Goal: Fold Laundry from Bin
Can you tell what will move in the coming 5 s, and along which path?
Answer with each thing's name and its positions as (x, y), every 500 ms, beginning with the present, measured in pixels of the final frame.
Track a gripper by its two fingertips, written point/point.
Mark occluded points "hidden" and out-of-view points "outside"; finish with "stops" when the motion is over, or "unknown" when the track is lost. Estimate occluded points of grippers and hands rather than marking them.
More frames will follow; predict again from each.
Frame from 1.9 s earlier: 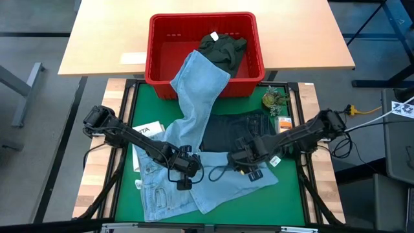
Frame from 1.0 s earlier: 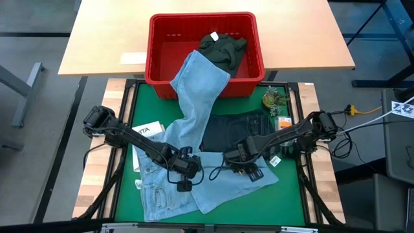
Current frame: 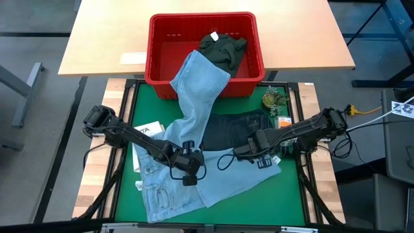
left gripper: (200, 149)/(200, 151) (203, 144)/(203, 146) (204, 141)/(204, 144) (204, 140)/(204, 145) (204, 136)/(204, 144) (204, 132)/(204, 144) (209, 131)/(208, 144) (210, 131)/(209, 144) (218, 134)/(217, 147) (222, 137)/(221, 148) (222, 140)/(221, 145)
right gripper: (253, 144)/(254, 146) (253, 138)/(254, 140) (253, 134)/(254, 137) (253, 131)/(254, 137) (254, 128)/(256, 137) (256, 125)/(258, 137) (265, 142)/(271, 153) (271, 154)/(281, 160) (272, 155)/(283, 160) (273, 155)/(282, 160) (275, 155)/(280, 158)

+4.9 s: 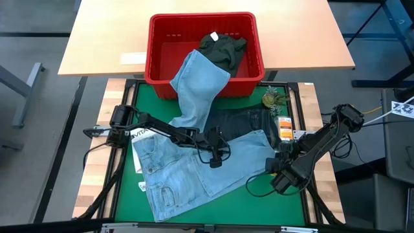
left gripper: (222, 139)/(221, 146) (222, 141)/(222, 144) (223, 141)/(223, 144) (221, 138)/(221, 147) (225, 146)/(223, 158) (221, 155)/(218, 167) (216, 164)/(212, 176) (213, 168)/(209, 178) (210, 170)/(207, 177) stops
right gripper: (275, 155)/(280, 159) (276, 158)/(278, 160) (274, 169)/(276, 171) (272, 167)/(276, 170) (271, 166)/(282, 170) (267, 154)/(274, 162) (263, 142)/(267, 153) (260, 138)/(264, 151) (258, 140)/(262, 149) (257, 139)/(259, 143) (256, 133)/(257, 138)

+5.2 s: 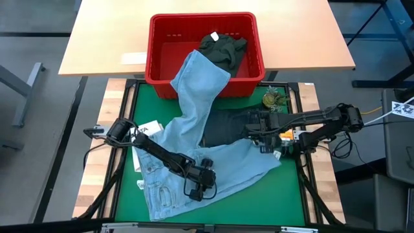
left gripper: (209, 173)/(208, 176) (208, 173)/(207, 176) (208, 173)/(207, 176) (208, 173)/(207, 176) (208, 173)/(207, 176) (208, 173)/(207, 176) (207, 170)/(205, 177) (211, 166)/(208, 177) (229, 154)/(226, 166) (242, 138)/(243, 150) (245, 130)/(248, 142)
right gripper: (256, 131)/(256, 138) (257, 132)/(259, 141) (259, 136)/(261, 143) (261, 139)/(262, 143) (258, 138)/(259, 141) (253, 135)/(254, 138) (253, 134)/(254, 140) (256, 129)/(258, 139) (263, 133)/(267, 145) (269, 148)/(275, 157) (271, 158)/(280, 165)

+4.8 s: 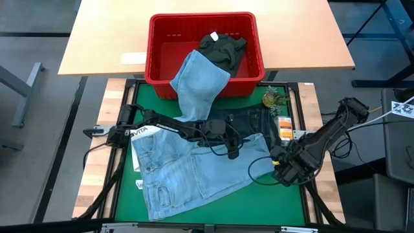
left gripper: (245, 129)/(246, 141) (246, 131)/(250, 143) (247, 136)/(249, 146) (249, 150)/(249, 159) (247, 139)/(247, 146) (247, 134)/(249, 143) (247, 150)/(246, 160) (244, 166)/(241, 176) (236, 170)/(233, 178) (233, 173)/(231, 177) (232, 169)/(231, 172)
right gripper: (271, 158)/(280, 165) (270, 159)/(279, 166) (271, 162)/(276, 166) (272, 162)/(274, 165) (272, 162)/(274, 164) (271, 161)/(277, 166) (268, 153)/(275, 161) (263, 143)/(269, 153) (252, 136)/(256, 147) (248, 135)/(251, 141) (253, 141)/(256, 145)

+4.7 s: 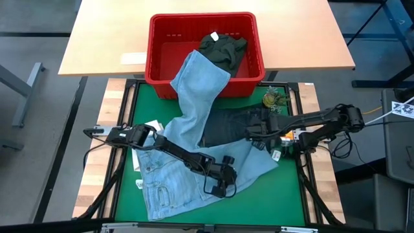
left gripper: (233, 174)/(232, 177) (231, 165)/(230, 169) (229, 157)/(228, 162) (224, 143)/(224, 151) (224, 143)/(224, 151) (226, 142)/(225, 152) (213, 139)/(212, 150) (200, 136)/(199, 148) (190, 135)/(189, 147) (190, 138)/(189, 149) (190, 142)/(189, 151)
right gripper: (248, 135)/(250, 138) (257, 144)/(260, 149) (265, 154)/(270, 159) (268, 160)/(275, 166) (272, 165)/(274, 168) (274, 164)/(279, 170) (274, 164)/(280, 170) (275, 164)/(281, 170) (274, 164)/(281, 170) (272, 165)/(278, 171) (270, 166)/(274, 171)

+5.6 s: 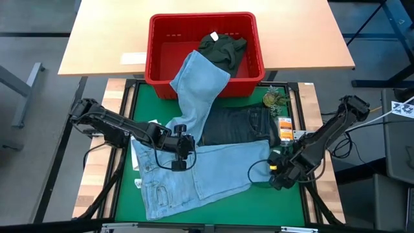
light blue jeans: (195, 148) (193, 148) (189, 148) (186, 148) (184, 148) stops
left gripper: (190, 142)/(189, 151) (197, 147)/(196, 158) (201, 151)/(201, 159) (199, 150)/(199, 158) (183, 156)/(182, 164) (168, 161)/(167, 170) (164, 162)/(163, 171) (160, 163)/(160, 172) (157, 163)/(158, 172) (155, 164)/(155, 174) (152, 167)/(153, 177)
right gripper: (268, 172)/(270, 173) (257, 175)/(258, 177) (241, 183)/(243, 186) (224, 191)/(225, 194) (202, 202)/(203, 205) (180, 213)/(182, 215) (169, 210)/(170, 212) (158, 208)/(160, 210) (158, 205)/(160, 211) (157, 201)/(160, 211) (157, 199)/(158, 209)

